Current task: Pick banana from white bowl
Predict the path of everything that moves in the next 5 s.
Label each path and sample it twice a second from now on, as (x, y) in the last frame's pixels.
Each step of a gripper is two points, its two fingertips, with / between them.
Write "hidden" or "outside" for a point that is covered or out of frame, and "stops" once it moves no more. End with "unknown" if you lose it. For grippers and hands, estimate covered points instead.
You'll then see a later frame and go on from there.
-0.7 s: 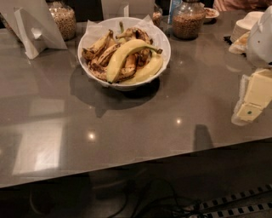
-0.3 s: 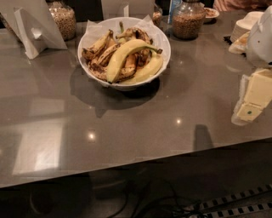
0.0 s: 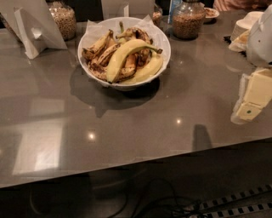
robot gripper: (230, 48)/(235, 121) (219, 34)/(225, 111) (204, 23)/(214, 101) (188, 14)/(202, 91) (172, 4)/(190, 81) (155, 6)/(179, 79) (144, 8)/(173, 79) (135, 11)/(167, 76) (125, 14)/(158, 68) (127, 28)/(146, 59) (126, 34)/(144, 60)

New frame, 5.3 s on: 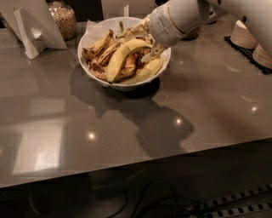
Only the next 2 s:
robot gripper: (125, 38)/(142, 61) (120, 38)/(137, 61) (116, 38)/(132, 61) (111, 43)/(128, 62) (113, 51)/(127, 62)

